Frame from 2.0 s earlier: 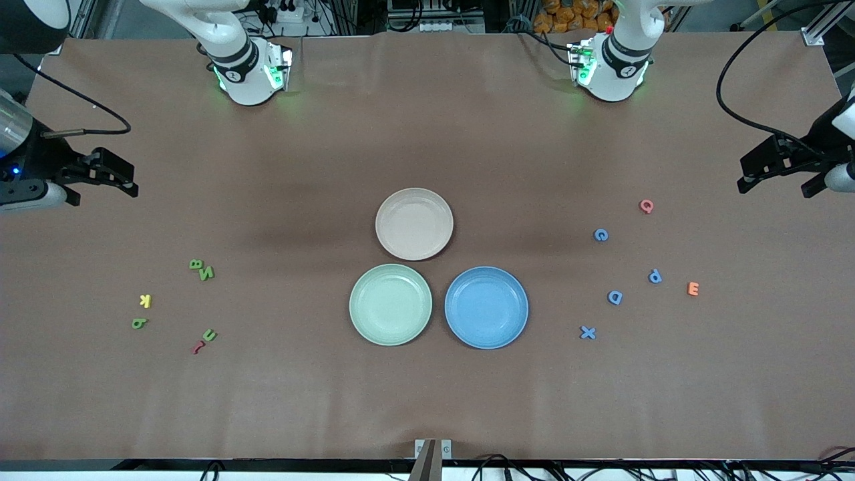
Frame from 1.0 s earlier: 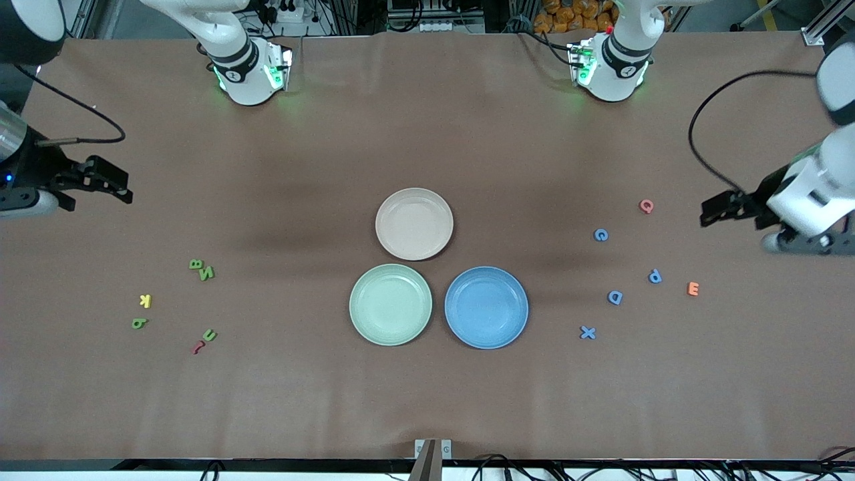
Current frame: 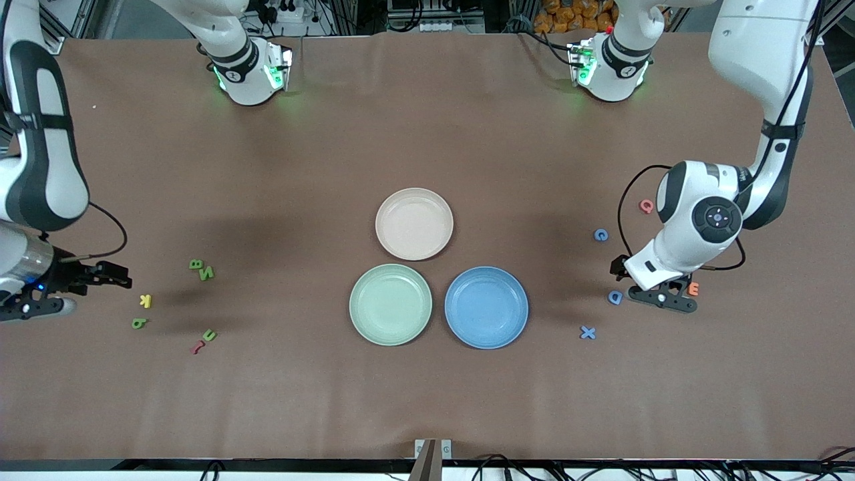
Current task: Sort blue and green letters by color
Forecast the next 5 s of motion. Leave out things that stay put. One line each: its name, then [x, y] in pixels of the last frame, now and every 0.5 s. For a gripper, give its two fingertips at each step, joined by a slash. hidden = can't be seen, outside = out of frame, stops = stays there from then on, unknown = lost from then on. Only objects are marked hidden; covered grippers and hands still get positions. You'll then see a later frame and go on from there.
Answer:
blue letter D: [615, 297] [615, 297] [615, 297] [615, 297] [615, 299] [615, 306] [578, 311] [522, 299] [514, 298] [506, 297] [500, 297]
robot's left gripper: [620, 278]/[660, 287] [611, 281]/[646, 297] [607, 285]/[641, 300] [603, 284]/[636, 299] [606, 290]/[622, 295] [610, 299]/[621, 302] [572, 305]/[583, 305] [519, 293]/[530, 292] [497, 286]/[508, 285] [493, 292]/[520, 288] [544, 292]/[579, 284]
robot's right gripper: [88, 291]/[129, 284] [106, 312]/[143, 305] [113, 333]/[148, 324] [116, 338]/[150, 329] [120, 332]/[151, 323] [127, 329]/[155, 321] [129, 329]/[154, 321] [131, 329]/[150, 322] [134, 329]/[148, 323] [145, 328]/[159, 323] [214, 325]/[228, 324]

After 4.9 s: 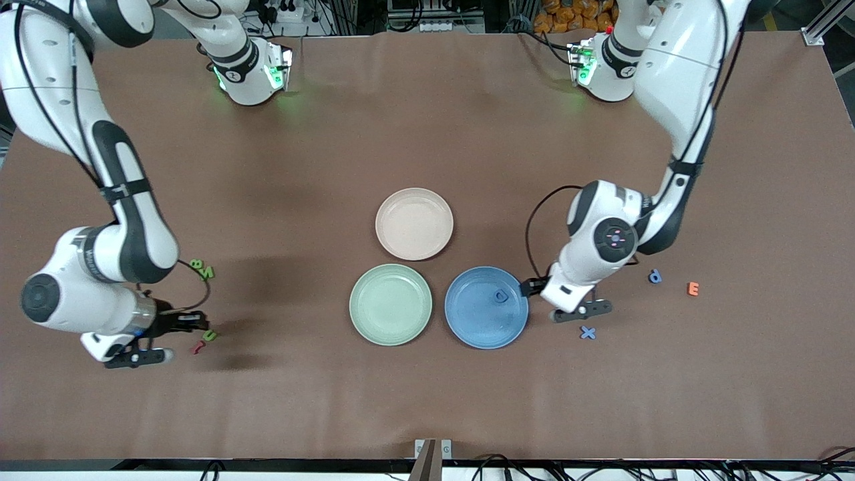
blue letter G: hidden hidden [601, 235] [605, 238] [610, 245] [596, 254] [546, 265] [495, 272] [478, 279] [481, 284] [484, 286]
robot's left gripper: [528, 294]/[563, 287] [578, 262]/[611, 254] [584, 236]/[615, 231] [597, 238]/[618, 235] [607, 241]/[619, 239] [595, 254]/[608, 252] [539, 267]/[552, 263] [479, 270]/[491, 266] [470, 279]/[482, 274] [469, 287]/[495, 276] [520, 311]/[551, 295]
robot's right gripper: [193, 328]/[207, 326] [295, 308]/[310, 311] [350, 290]/[363, 296] [373, 288]/[386, 296] [358, 288]/[385, 305] [275, 294]/[298, 319] [200, 302]/[223, 331] [183, 316]/[209, 337] [195, 322]/[219, 341] [198, 324]/[218, 340] [202, 325]/[220, 340]

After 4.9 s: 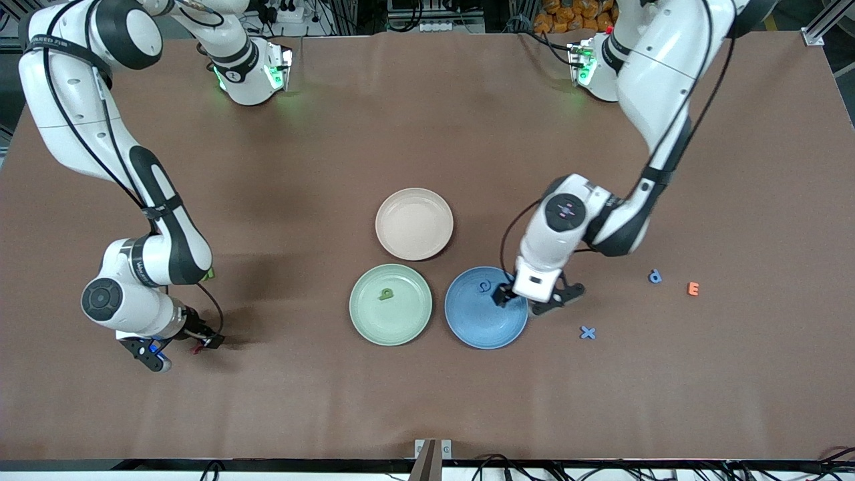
blue letter X: [588, 333] [588, 333] [588, 333] [588, 335] [588, 341] [588, 341] [590, 342] [596, 346] hidden hidden [476, 314]
robot's left gripper: [503, 305]/[534, 290] [577, 325]/[602, 303] [577, 319]/[608, 306] [583, 330]/[617, 322] [579, 339]/[613, 331] [575, 339]/[610, 332] [585, 342]/[600, 339] [589, 347]/[604, 344] [534, 329]/[548, 324] [474, 301]/[489, 296] [474, 307]/[490, 302]
robot's right gripper: [202, 325]/[220, 340] [208, 332]/[215, 338] [217, 334]/[224, 340] [296, 320]/[303, 327] [363, 296]/[370, 303] [389, 282]/[396, 288] [376, 278]/[398, 297] [311, 280]/[347, 293] [229, 277]/[272, 274] [188, 274]/[229, 262] [187, 267]/[225, 256]

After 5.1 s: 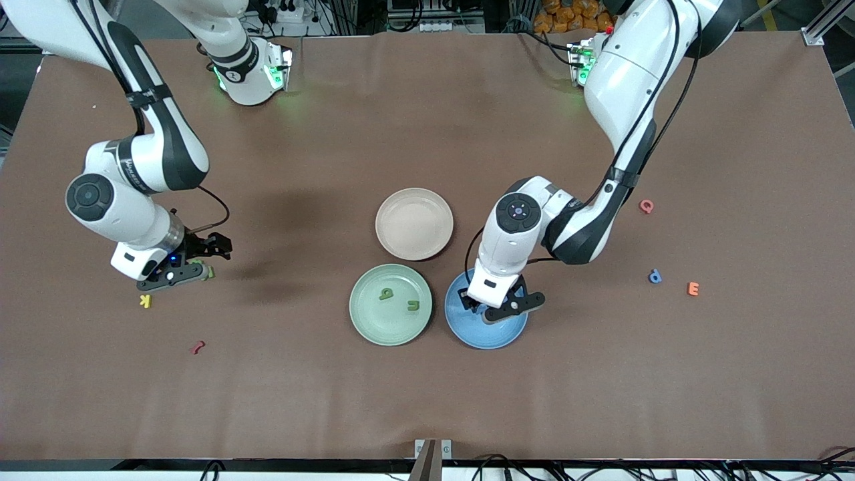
robot's left gripper: [473, 309]/[493, 303] [494, 316]/[529, 307] [553, 288]/[589, 281] [648, 282]/[685, 277] [640, 274]/[675, 271] [644, 278]/[674, 275] [655, 284]/[666, 283] [643, 295]/[654, 292] [584, 302]/[594, 298] [521, 295]/[531, 289] [501, 312]/[510, 306]
robot's right gripper: [189, 267]/[227, 256] [186, 269]/[221, 258] [196, 277]/[227, 266] [191, 283]/[219, 272] [196, 283]/[221, 273] [199, 282]/[218, 274] [202, 281]/[213, 277] [202, 284]/[214, 280] [232, 290]/[244, 287] [302, 277]/[314, 278] [345, 273]/[357, 275]

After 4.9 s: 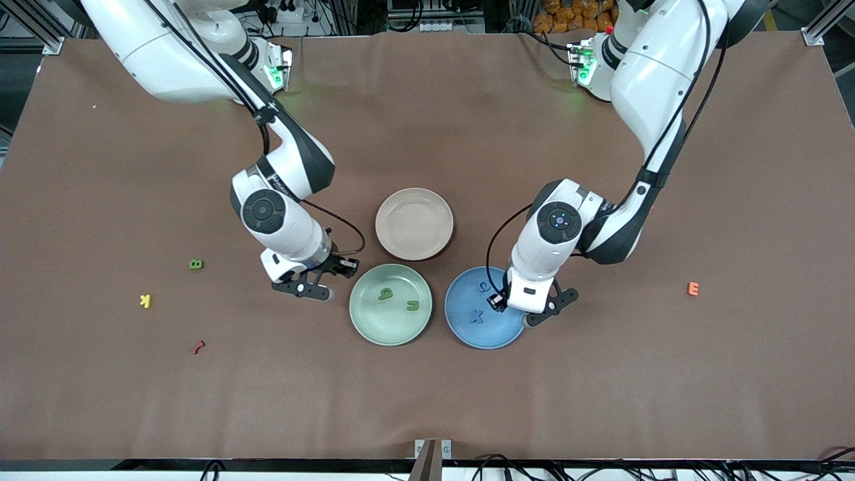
robot's left gripper: [501, 308]/[510, 303] [503, 323]/[513, 316] [518, 336]/[551, 321] [580, 298]/[617, 290] [621, 259]/[658, 252] [634, 251]/[673, 242] [691, 231]/[741, 227] [732, 210]/[785, 208] [720, 185]/[773, 187] [722, 179]/[776, 181] [739, 167]/[795, 169]
robot's right gripper: [337, 271]/[349, 273] [367, 279]/[379, 282] [374, 290]/[385, 294] [358, 288]/[390, 300] [274, 275]/[313, 281] [210, 263]/[249, 266] [184, 261]/[221, 260] [173, 263]/[208, 259] [178, 265]/[208, 261] [190, 265]/[213, 261] [187, 265]/[210, 261]

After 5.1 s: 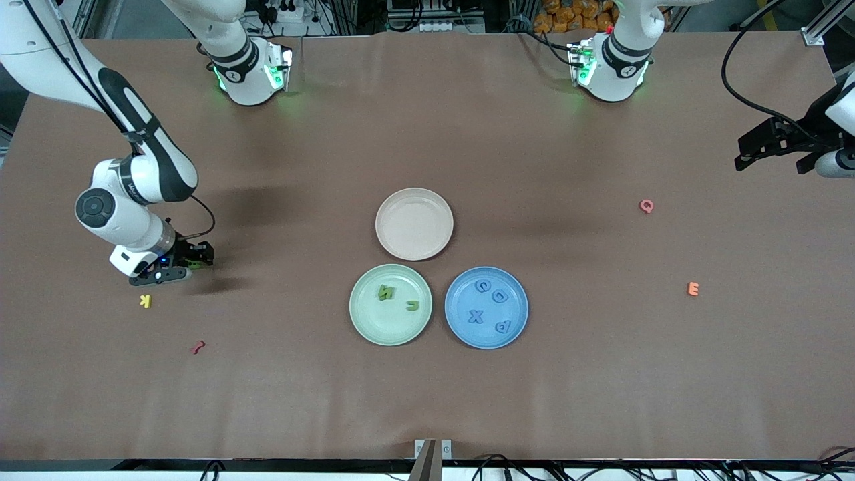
robot's right gripper: [187, 265]/[210, 261] [184, 265]/[206, 261] [178, 265]/[199, 261] [184, 266]/[196, 264] [185, 271]/[198, 269] [229, 276]/[242, 276] [297, 278]/[310, 281] [342, 284]/[354, 288] [365, 287]/[376, 292] [357, 288]/[382, 300] [342, 292]/[368, 306]

